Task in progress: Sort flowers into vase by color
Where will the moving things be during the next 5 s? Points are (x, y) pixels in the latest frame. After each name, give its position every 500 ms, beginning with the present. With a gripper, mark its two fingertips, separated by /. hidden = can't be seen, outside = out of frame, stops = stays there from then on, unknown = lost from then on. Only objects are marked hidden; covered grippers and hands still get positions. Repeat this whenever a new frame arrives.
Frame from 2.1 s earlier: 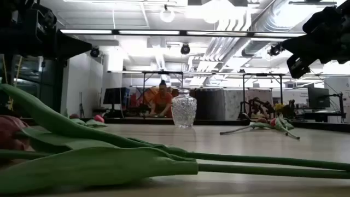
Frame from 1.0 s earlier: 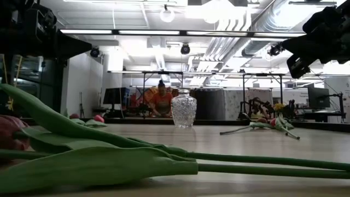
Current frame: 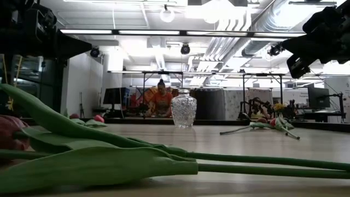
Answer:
robot's right gripper: (281, 47)/(281, 47) (281, 47)/(281, 47) (281, 47)/(281, 47) (281, 47)/(281, 47) (281, 47)/(281, 47) (281, 47)/(281, 47) (281, 47)/(281, 47) (281, 47)/(281, 47) (281, 47)/(281, 47) (281, 47)/(281, 47) (269, 38)/(269, 38)

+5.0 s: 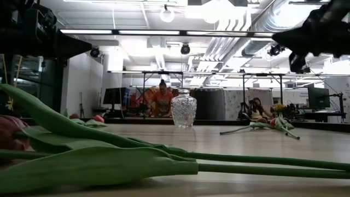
pink tulip with short leaves: (283, 125) (283, 125) (283, 125) (283, 125) (283, 125) (283, 127) (287, 127) stops
robot's right gripper: (269, 38)/(269, 38) (256, 60)/(256, 60) (293, 113)/(293, 113) (286, 117)/(295, 117) (285, 118)/(299, 119) (281, 131)/(296, 131) (296, 130)/(297, 130) (274, 78)/(274, 78) (270, 12)/(270, 12) outside outside

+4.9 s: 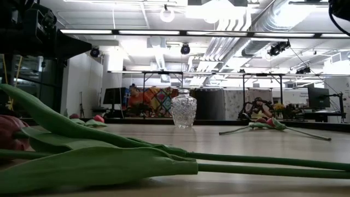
robot's right gripper: outside outside outside outside outside outside outside outside outside outside (188, 23)/(194, 35)

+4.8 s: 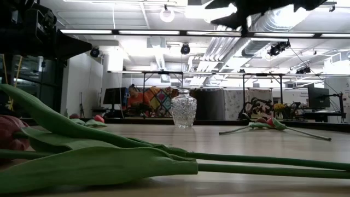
tulip with broad green leaves: (134, 166) (134, 166) (134, 166) (134, 166) (134, 166) (134, 166) (134, 166) (134, 167) (131, 162) (126, 154) (142, 122)
robot's right gripper: (202, 11)/(208, 23) (162, 27)/(169, 36) (148, 43)/(151, 57) (175, 12)/(168, 48) (202, 50)/(192, 82) outside/(242, 73) (302, 59)/(240, 122) (302, 109)/(248, 152) (239, 140)/(212, 159) (213, 157)/(195, 160) (198, 159)/(198, 159)

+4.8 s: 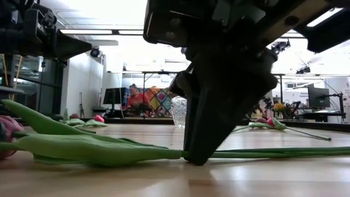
tulip with broad green leaves: (126, 153) (167, 75) (190, 14) (141, 18) (208, 12) (285, 8) hidden hidden hidden hidden hidden
robot's right gripper: (195, 160)/(192, 159) (210, 75)/(210, 76) outside (110, 22)/(110, 22) outside outside outside outside outside stops

